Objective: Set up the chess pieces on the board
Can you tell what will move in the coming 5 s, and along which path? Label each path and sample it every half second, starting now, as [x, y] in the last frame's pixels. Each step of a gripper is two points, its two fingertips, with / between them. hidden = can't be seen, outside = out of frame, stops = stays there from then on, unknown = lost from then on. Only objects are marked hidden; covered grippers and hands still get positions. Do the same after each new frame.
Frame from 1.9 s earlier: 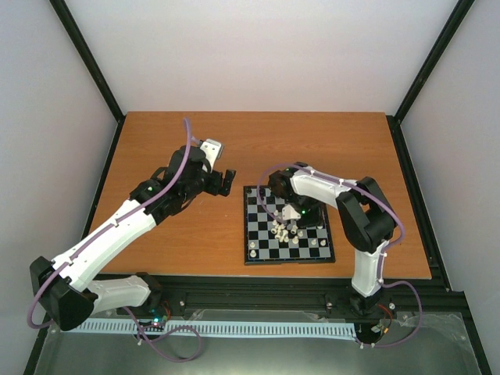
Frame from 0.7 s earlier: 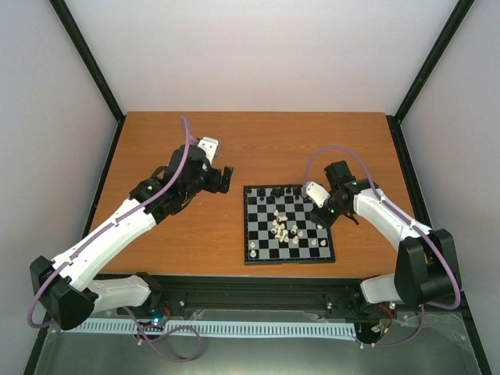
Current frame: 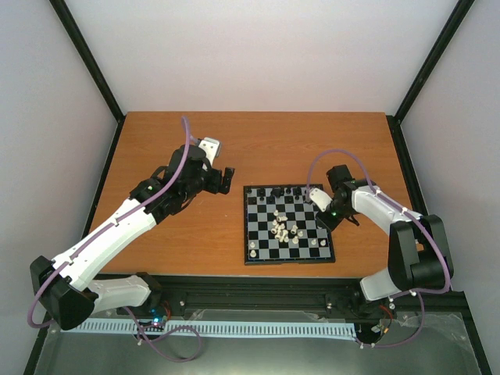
robot's left gripper: [202, 160]/[233, 170] [203, 160]/[233, 170] [204, 161]/[234, 171] [205, 162]/[235, 172] [205, 162]/[235, 172] [208, 164]/[238, 174] [234, 178]/[253, 188] [238, 185]/[259, 199] stops
robot's right gripper: [319, 225]/[321, 223] [324, 221]/[325, 220] [330, 249]/[331, 246] [327, 251]/[327, 248] [325, 252]/[326, 247] [319, 234]/[322, 226] [309, 213]/[315, 206] [295, 235]/[298, 227] [294, 240]/[297, 231] [295, 239]/[296, 236] [307, 225]/[308, 223]

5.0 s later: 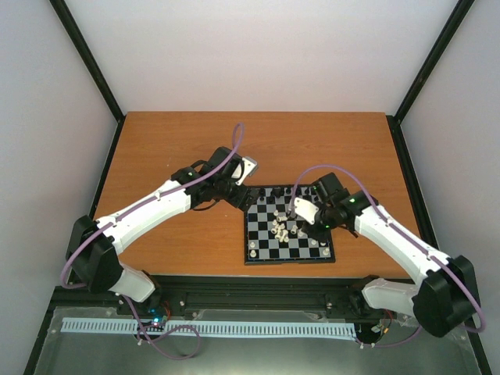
white bishop: [301, 233] [308, 247] [305, 252] stops
robot's left gripper: [235, 183]/[257, 198] [235, 183]/[257, 197] [235, 183]/[257, 198] [234, 182]/[256, 197] [234, 183]/[256, 197] [238, 188]/[262, 202] [268, 198]/[280, 204] [271, 210]/[278, 214] [273, 208]/[279, 211] [276, 209]/[278, 210] [268, 207]/[270, 208]
robot's right gripper: [304, 230]/[304, 228] [309, 237]/[310, 235] [308, 253]/[308, 251] [305, 252]/[305, 250] [304, 253]/[306, 246] [310, 228]/[316, 217] [319, 218]/[327, 207] stops

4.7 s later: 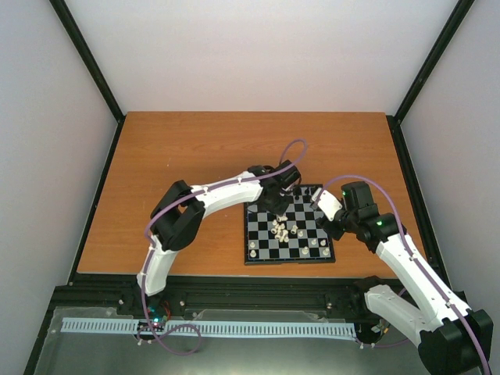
robot's left gripper: [275, 207]/[277, 208] [268, 223]/[269, 225] [264, 240]/[266, 242] [265, 243]/[266, 244] [267, 228]/[276, 237] [271, 217]/[279, 222] [272, 218]/[277, 222] [274, 219]/[277, 220] [273, 214]/[276, 215] [276, 238]/[278, 241] [274, 243]/[276, 247]

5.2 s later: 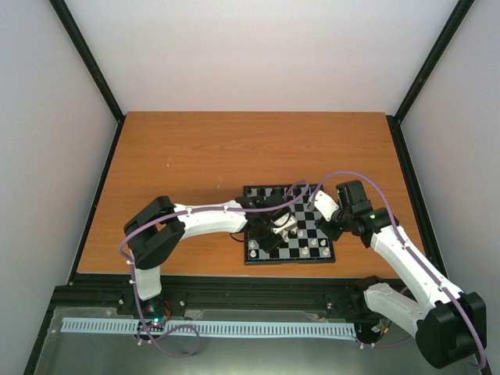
white king: hidden hidden hidden hidden hidden hidden [281, 216] [281, 216] [281, 215] [288, 215] [303, 221]
robot's left gripper: [272, 243]/[277, 248] [272, 231]/[278, 238] [269, 231]/[278, 238] [268, 230]/[277, 237] [269, 231]/[274, 236] [268, 227]/[273, 231] [274, 221]/[279, 225] [278, 216]/[282, 220] [278, 217]/[282, 221] [271, 204]/[294, 222] [246, 172]/[274, 182]
robot's right gripper: [316, 224]/[324, 213] [316, 225]/[324, 214] [316, 225]/[324, 214] [316, 225]/[324, 214] [316, 225]/[324, 215] [316, 222]/[325, 211] [291, 204]/[297, 196] [284, 215]/[289, 210] [282, 215]/[284, 213] [288, 209]/[289, 208] [307, 217]/[308, 215]

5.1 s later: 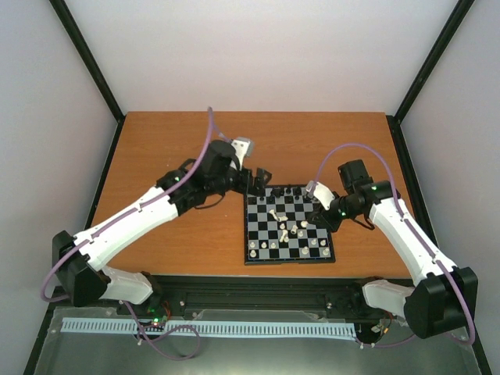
white king: [305, 223] [300, 249] [298, 251] stops
robot's left gripper: [242, 168]/[270, 176] [242, 161]/[270, 164] [218, 156]/[245, 153] [222, 160]/[238, 152] [222, 156]/[238, 149] stops
robot's right gripper: [308, 220]/[310, 218] [303, 245]/[304, 242] [297, 249]/[297, 246] [296, 250]/[296, 246] [295, 254]/[297, 242] [298, 232]/[301, 223] [299, 234]/[302, 226] [300, 233]/[301, 231] [303, 243]/[304, 241] [302, 242]/[303, 240] [299, 240]/[302, 231]

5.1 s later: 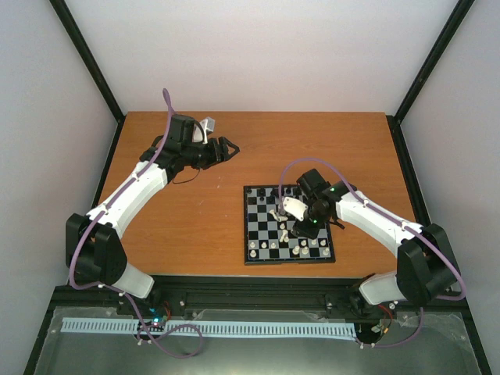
white pawn: [282, 227] [282, 227] [282, 227] [282, 226] [281, 221] [286, 231] [292, 242] stops
robot's right gripper: [296, 235]/[299, 226] [288, 229]/[291, 222] [282, 225]/[284, 221] [280, 226]/[281, 224] [281, 219]/[282, 218] [293, 237]/[294, 236] [293, 241]/[294, 240] [293, 242]/[294, 239] [291, 240]/[293, 234] [287, 241]/[288, 236] [285, 244]/[285, 241]

